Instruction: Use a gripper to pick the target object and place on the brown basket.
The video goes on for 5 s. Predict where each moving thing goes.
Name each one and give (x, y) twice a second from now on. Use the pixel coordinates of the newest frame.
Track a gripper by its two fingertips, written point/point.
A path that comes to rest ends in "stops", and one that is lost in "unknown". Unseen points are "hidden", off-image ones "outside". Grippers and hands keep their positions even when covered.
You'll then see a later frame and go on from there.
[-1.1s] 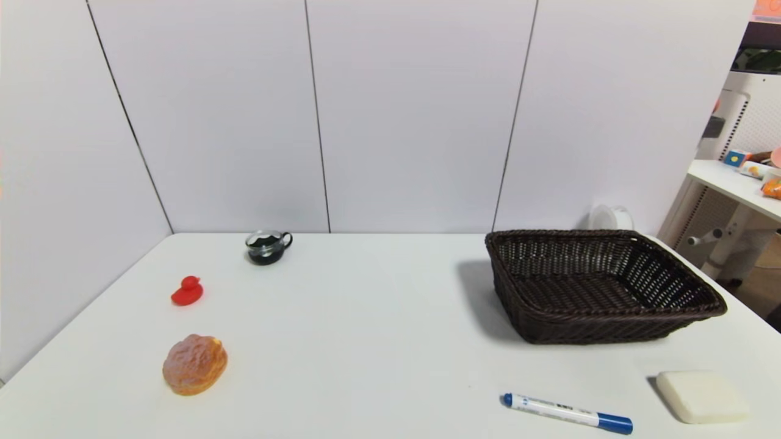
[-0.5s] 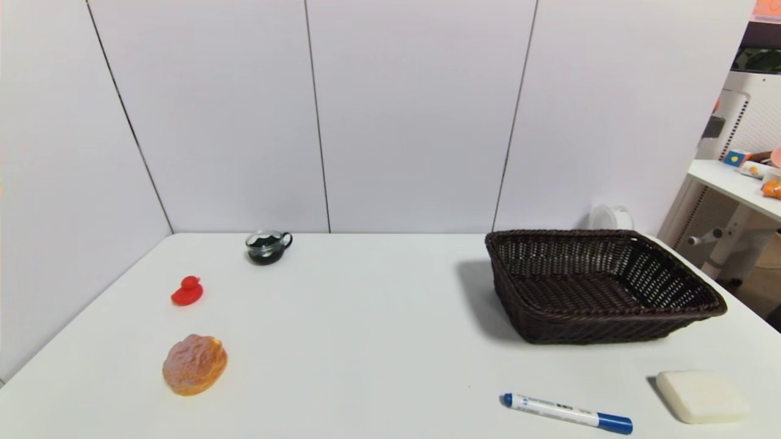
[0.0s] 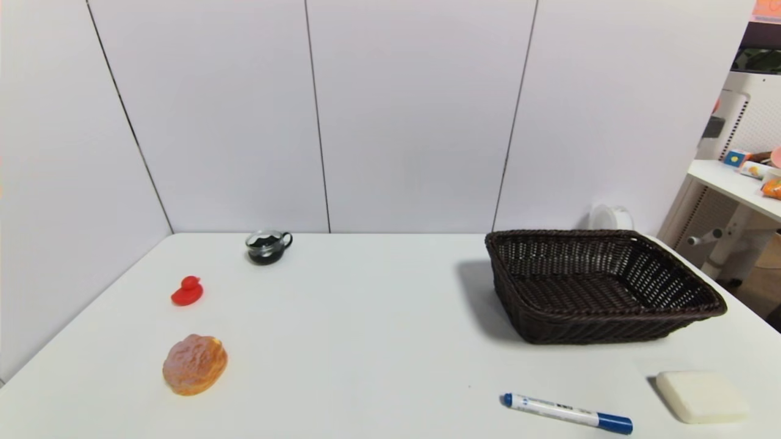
white round plastic lid: (608, 228) (608, 228) (608, 228) (608, 228) (608, 228) (608, 228) (608, 228) (608, 227) (611, 216) (612, 204) (605, 199)
black robot gripper: outside outside outside (645, 115)/(651, 115) (623, 152)/(637, 152) (601, 189)/(622, 189) (591, 213)/(614, 213) (598, 216)/(611, 216) (606, 206)/(614, 206) (608, 194)/(614, 193) (600, 191)/(604, 188)

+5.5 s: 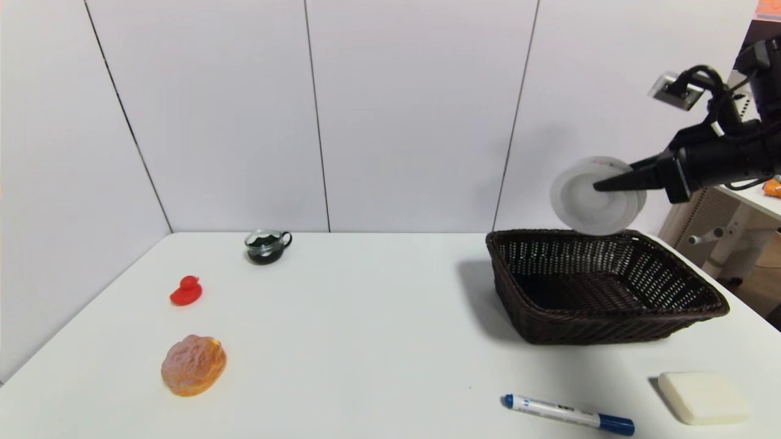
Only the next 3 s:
white round plastic lid: (598, 195) (606, 244) (633, 289) (614, 291) stops
black robot gripper: (593, 188)/(594, 184) (599, 230)/(601, 225) (604, 220)/(624, 197) (678, 179)/(717, 164) (757, 401)/(780, 390) outside outside

